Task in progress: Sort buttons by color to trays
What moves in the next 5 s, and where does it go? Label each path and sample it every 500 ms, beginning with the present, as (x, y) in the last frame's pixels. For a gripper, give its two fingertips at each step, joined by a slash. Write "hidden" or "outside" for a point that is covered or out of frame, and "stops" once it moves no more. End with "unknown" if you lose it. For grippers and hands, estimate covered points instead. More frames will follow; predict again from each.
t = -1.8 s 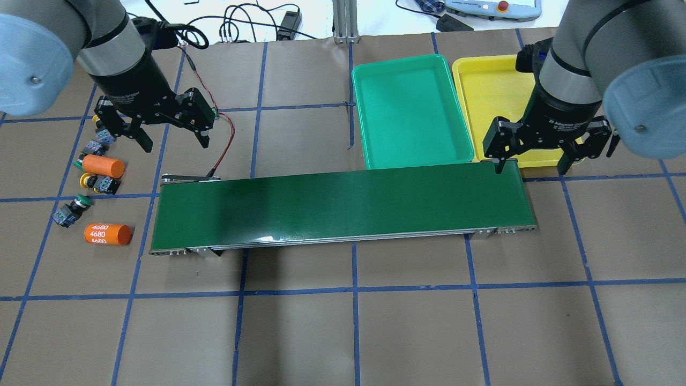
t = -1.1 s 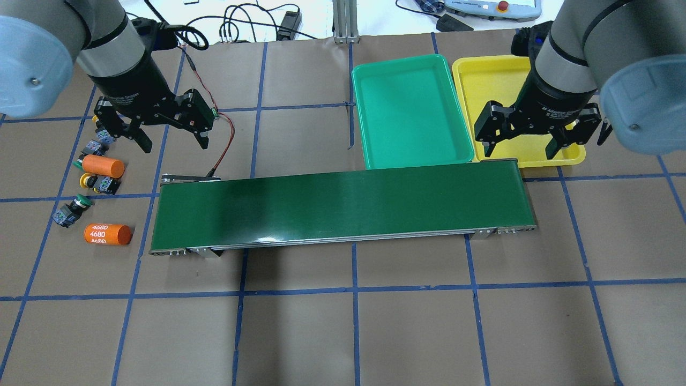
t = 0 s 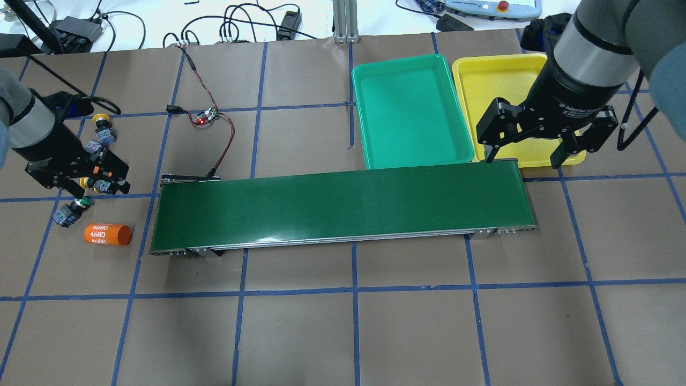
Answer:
orange cylinder marked 4680: (107, 234) (107, 234) (107, 234) (107, 234) (108, 235) (107, 234) (117, 225) (139, 205) (159, 192) (172, 194) (185, 197)
robot's left gripper: (85, 195)/(127, 191) (82, 227)/(120, 223) (86, 226)/(121, 226) (89, 220)/(122, 225) (94, 224)/(126, 229) (97, 228)/(129, 232) (86, 216)/(117, 220) (93, 185)/(127, 184) (150, 190)/(184, 186) (165, 201)/(199, 196) (160, 190)/(197, 184)

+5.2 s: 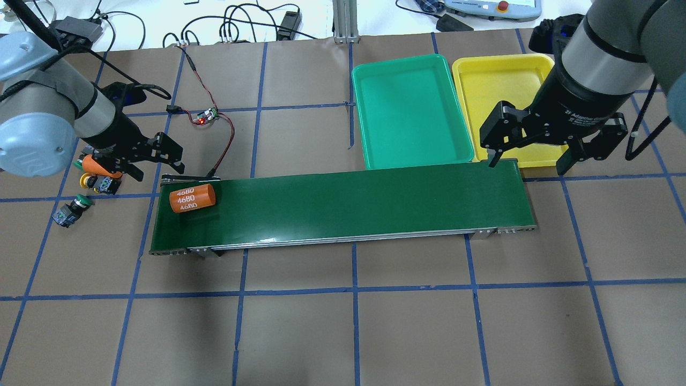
orange cylinder marked 4680: (192, 198) (200, 198) (209, 198) (218, 199) (228, 202) (237, 204) (247, 204) (255, 202) (263, 202) (271, 201) (280, 201)
robot's left gripper: (145, 179)/(182, 172) (102, 166)/(138, 166) (85, 162)/(116, 169) (76, 168)/(104, 180) (81, 168)/(108, 179) (82, 169)/(112, 177) (80, 165)/(109, 174) (84, 161)/(113, 170) (89, 157)/(117, 166) (96, 160)/(122, 168) (89, 162)/(116, 167)
robot's right gripper: (493, 162)/(556, 169) (493, 161)/(556, 168) (493, 161)/(556, 169) (494, 164)/(557, 171) (493, 168)/(556, 175) (493, 171)/(556, 178) (493, 174)/(555, 181) (492, 179)/(554, 186) stops

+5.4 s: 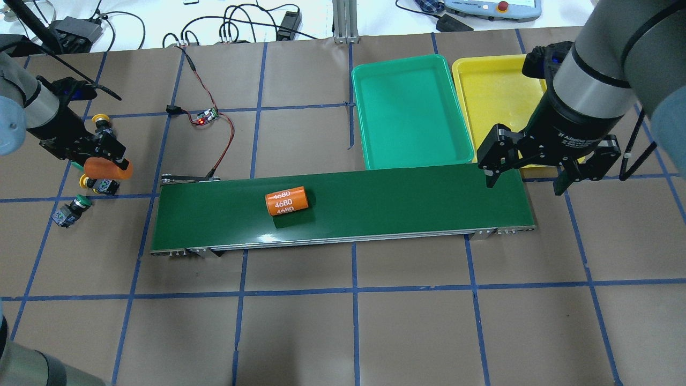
orange cylinder marked 4680: (286, 200) (295, 199) (305, 199) (314, 199) (324, 198) (333, 197) (343, 196) (352, 196) (362, 195) (371, 194) (381, 194)
plain orange cylinder: (108, 168) (156, 190) (184, 205) (195, 204) (206, 204) (216, 204) (225, 203) (234, 203) (244, 203) (253, 202) (263, 201)
robot's left gripper: (96, 168)/(128, 167) (143, 195)/(180, 187) (167, 207)/(204, 197) (167, 194)/(207, 184) (115, 164)/(154, 161) (86, 165)/(116, 174) (79, 172)/(106, 186) (82, 175)/(108, 189) (82, 181)/(109, 195) (78, 179)/(107, 191) (84, 184)/(114, 192)

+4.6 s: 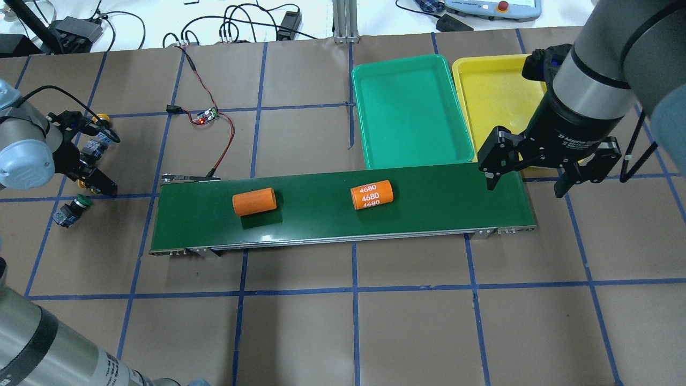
orange cylinder marked 4680: (372, 194) (382, 194) (390, 193) (399, 192) (409, 192) (418, 191) (427, 191) (436, 190) (445, 189) (455, 189) (463, 188)
plain orange cylinder: (254, 202) (264, 201) (273, 200) (282, 199) (291, 199) (300, 198) (309, 198) (317, 197) (326, 196) (336, 196) (344, 195)
yellow push button: (98, 184) (98, 184) (100, 182) (112, 174) (163, 184) (185, 195) (201, 205) (211, 204) (219, 203) (228, 203) (237, 202)
robot's left gripper: (78, 179)/(108, 190) (85, 184)/(115, 193) (89, 185)/(114, 191) (102, 180)/(130, 179) (153, 191)/(184, 185) (180, 208)/(212, 202) (176, 203)/(215, 196) (137, 181)/(176, 176) (73, 191)/(107, 196) (52, 197)/(78, 215) (57, 203)/(80, 221)

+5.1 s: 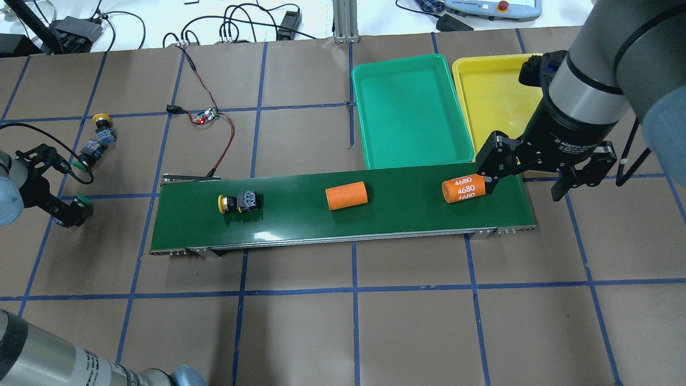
orange cylinder marked 4680: (465, 188) (474, 187) (483, 187) (492, 186) (501, 186) (510, 186) (519, 185) (530, 183) (566, 187) (576, 200) (581, 211)
plain orange cylinder: (346, 195) (355, 195) (364, 194) (372, 194) (382, 193) (389, 192) (398, 191) (407, 191) (416, 191) (425, 190) (434, 189)
yellow push button: (239, 202) (247, 202) (256, 201) (264, 200) (273, 199) (281, 199) (289, 199) (298, 198) (307, 198) (315, 197) (324, 197)
green push button: (74, 211) (81, 205) (91, 197) (151, 183) (205, 193) (214, 195) (223, 195) (231, 195) (241, 195) (249, 194) (258, 193)
robot's left gripper: (59, 205)/(81, 222) (66, 214)/(78, 220) (84, 200)/(99, 203) (152, 186)/(169, 184) (199, 200)/(217, 196) (194, 204)/(227, 197) (154, 169)/(195, 160) (93, 113)/(134, 111) (83, 135)/(118, 129) (83, 132)/(117, 126) (85, 130)/(118, 124)

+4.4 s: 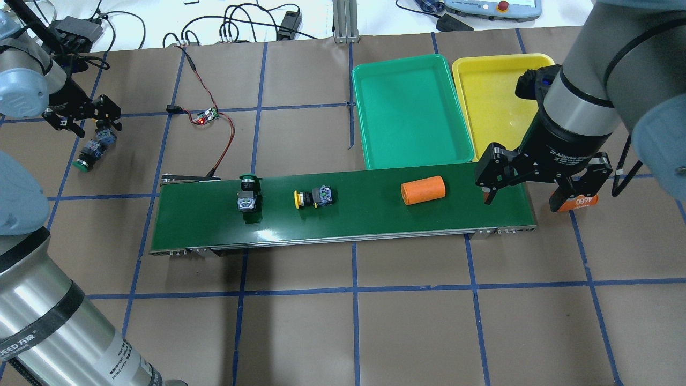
orange cylinder marked 4680: (576, 198) (580, 209) (584, 220) (586, 223) (587, 226) stops
plain orange cylinder: (423, 190) (432, 189) (441, 189) (450, 188) (459, 188) (468, 187) (477, 186) (487, 185) (496, 184) (504, 184) (513, 183)
yellow push button: (314, 197) (323, 197) (332, 196) (340, 196) (349, 195) (358, 194) (366, 194) (375, 194) (386, 187) (398, 178) (430, 156)
green push button: (248, 194) (256, 194) (265, 193) (274, 192) (282, 191) (291, 190) (300, 190) (308, 190) (317, 189) (326, 188) (335, 188)
yellow push button: (104, 129) (103, 129) (103, 130) (100, 132) (107, 150) (140, 179) (173, 195) (195, 205) (207, 206) (216, 205) (225, 203)
robot's left gripper: (84, 134)/(118, 128) (84, 128)/(117, 122) (91, 138)/(117, 133) (98, 139)/(113, 136) (106, 160)/(122, 157) (139, 189)/(156, 187) (179, 201)/(196, 199) (187, 209)/(208, 207) (156, 191)/(196, 186) (82, 163)/(118, 165) (65, 150)/(95, 163)
robot's right gripper: (489, 199)/(550, 206) (490, 197)/(551, 205) (493, 169)/(549, 193) (467, 158)/(508, 193) (412, 161)/(440, 198) (395, 160)/(415, 196) (378, 164)/(394, 199) (376, 173)/(391, 205) (382, 181)/(395, 209) (389, 183)/(397, 198) (427, 151)/(437, 164)

